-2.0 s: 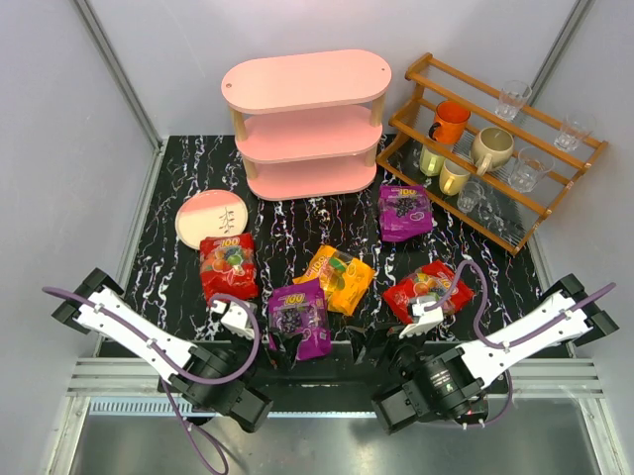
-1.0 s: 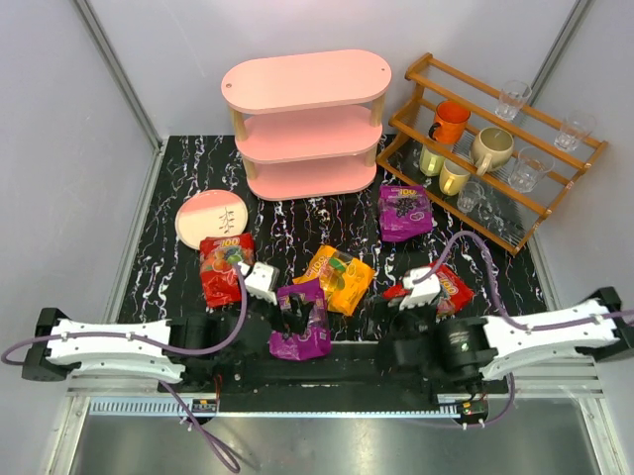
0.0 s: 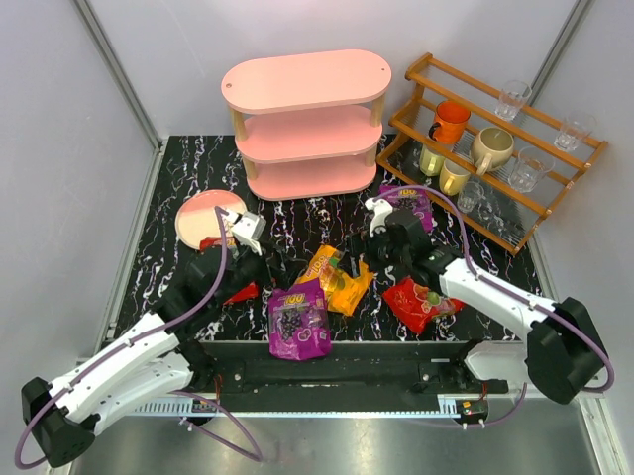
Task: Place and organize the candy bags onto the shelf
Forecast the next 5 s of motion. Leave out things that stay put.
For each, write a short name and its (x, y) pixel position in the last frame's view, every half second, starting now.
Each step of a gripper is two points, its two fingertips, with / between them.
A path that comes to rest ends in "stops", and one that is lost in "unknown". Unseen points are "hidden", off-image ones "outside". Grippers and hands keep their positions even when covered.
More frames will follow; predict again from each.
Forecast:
orange candy bag: (335, 279) (335, 279) (349, 246) (322, 191) (311, 167) (313, 144) (311, 135) (310, 130) (312, 127) (328, 124) (332, 125)
left gripper: (306, 262)/(286, 285) (300, 275)/(277, 298) (298, 276)/(276, 299) (289, 270)/(268, 295) (291, 260)/(271, 287) stops
right gripper: (346, 245)/(353, 272) (338, 259)/(347, 275) (354, 238)/(358, 244) (330, 185)/(334, 190) (318, 150)/(321, 154) (318, 133)/(321, 137) (317, 125)/(320, 129) (318, 120)/(321, 124) (321, 117)/(324, 121) (341, 116)/(345, 121) (343, 115)/(351, 123)

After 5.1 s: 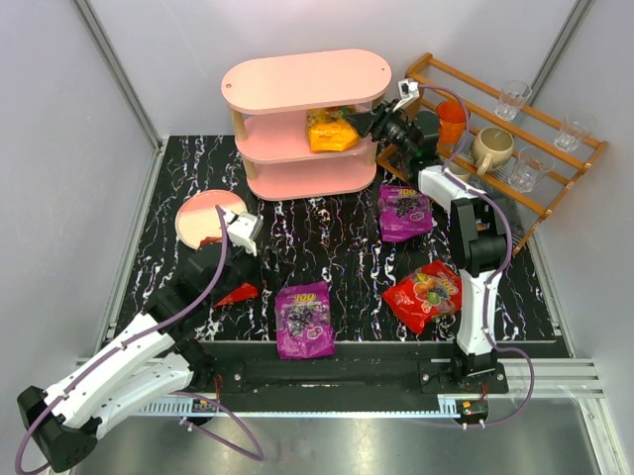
purple candy bag: (405, 213) (405, 213) (405, 213) (405, 213) (404, 213) (401, 215) (399, 215) (401, 214) (399, 193) (386, 97) (351, 45)
left gripper: (293, 264)/(274, 289) (289, 262)/(269, 290) (285, 266)/(264, 293) (285, 266)/(263, 294) (283, 271)/(261, 299) stops
right gripper: (344, 115)/(352, 124) (355, 124)/(369, 137) (395, 174)/(404, 193) (419, 193)/(413, 214) (414, 205)/(411, 219) (411, 211)/(412, 219) (410, 211)/(413, 216) (409, 206)/(413, 211) (406, 178)/(410, 183) (392, 69)/(396, 75) (362, 20)/(366, 25)

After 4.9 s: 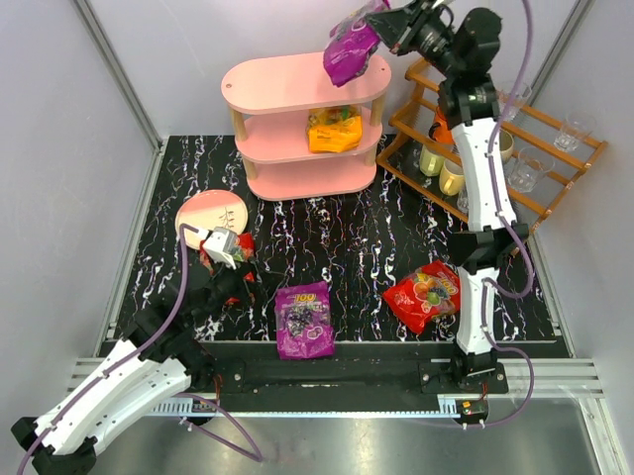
purple candy bag: (354, 44) (326, 61) (297, 69) (282, 72) (274, 73) stops
purple candy bag: (304, 321) (304, 321) (304, 321) (304, 321) (304, 321) (304, 321) (304, 321) (304, 321) (309, 315) (347, 258) (352, 124)
left gripper: (283, 275)/(262, 303) (287, 275)/(265, 301) (287, 274)/(266, 300) (282, 275)/(261, 301) (276, 275)/(255, 303) (271, 274)/(252, 302) stops
right gripper: (365, 17)/(369, 22) (342, 48)/(345, 52) (315, 60)/(317, 64) (300, 68)/(309, 78) (292, 73)/(308, 90) (344, 183)/(361, 204) (339, 310)/(356, 328) (319, 336)/(334, 351) (320, 333)/(328, 339) (351, 241)/(357, 249) (357, 104)/(362, 110)

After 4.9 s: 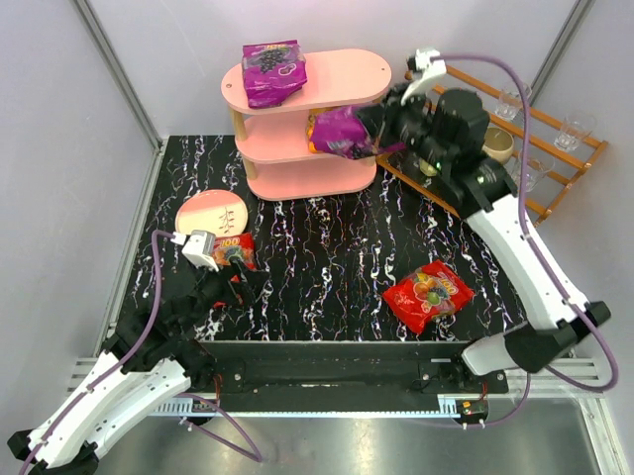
purple candy bag: (350, 132) (367, 60) (358, 56) (352, 66) (360, 66) (358, 64) (355, 63) (347, 63) (340, 63) stops
right gripper: (355, 112)/(361, 119) (372, 37)/(376, 42) (362, 43)/(365, 47) (359, 67)/(362, 71) (378, 72)/(381, 76) (379, 65)/(382, 69) (373, 60)/(376, 64) (365, 60)/(368, 64) (356, 63)/(360, 66) (352, 62)/(366, 72) (400, 141)/(413, 161)

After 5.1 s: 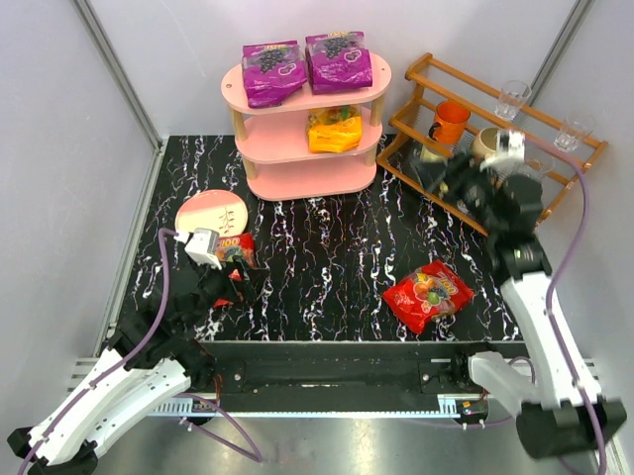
red candy bag: (427, 296) (427, 296) (427, 296) (427, 296) (427, 296) (427, 296) (382, 290) (326, 283) (321, 285) (321, 285) (319, 279)
right gripper: (414, 164)/(427, 188) (437, 271)/(453, 290) (431, 286)/(447, 306) (398, 245)/(410, 269) (394, 275)/(406, 280) (392, 305)/(403, 291) (373, 285)/(380, 290) (350, 257)/(353, 284) (365, 234)/(356, 270) (356, 252)/(341, 282) (348, 259)/(337, 279)

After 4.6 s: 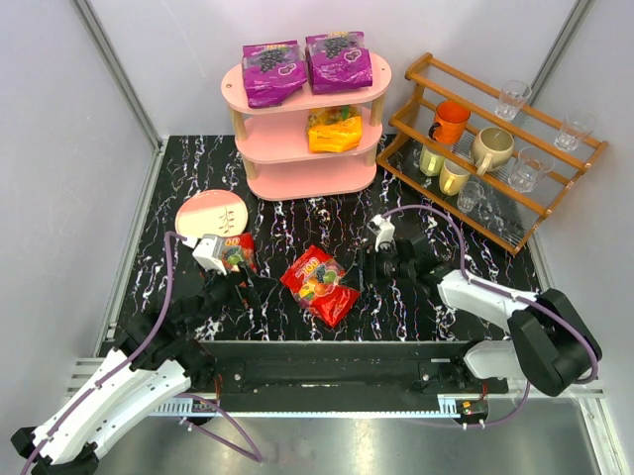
red candy bag: (321, 285) (318, 277) (315, 269) (316, 219) (310, 203) (303, 193) (296, 185) (290, 178) stops
right gripper: (356, 254)/(339, 283) (346, 260)/(336, 277) (336, 266)/(334, 272) (327, 217)/(327, 223) (319, 198)/(320, 203) (310, 188)/(312, 193) (304, 181)/(306, 185) (299, 174)/(301, 179) (295, 170)/(297, 175) (298, 170)/(298, 181) (305, 171)/(304, 191)

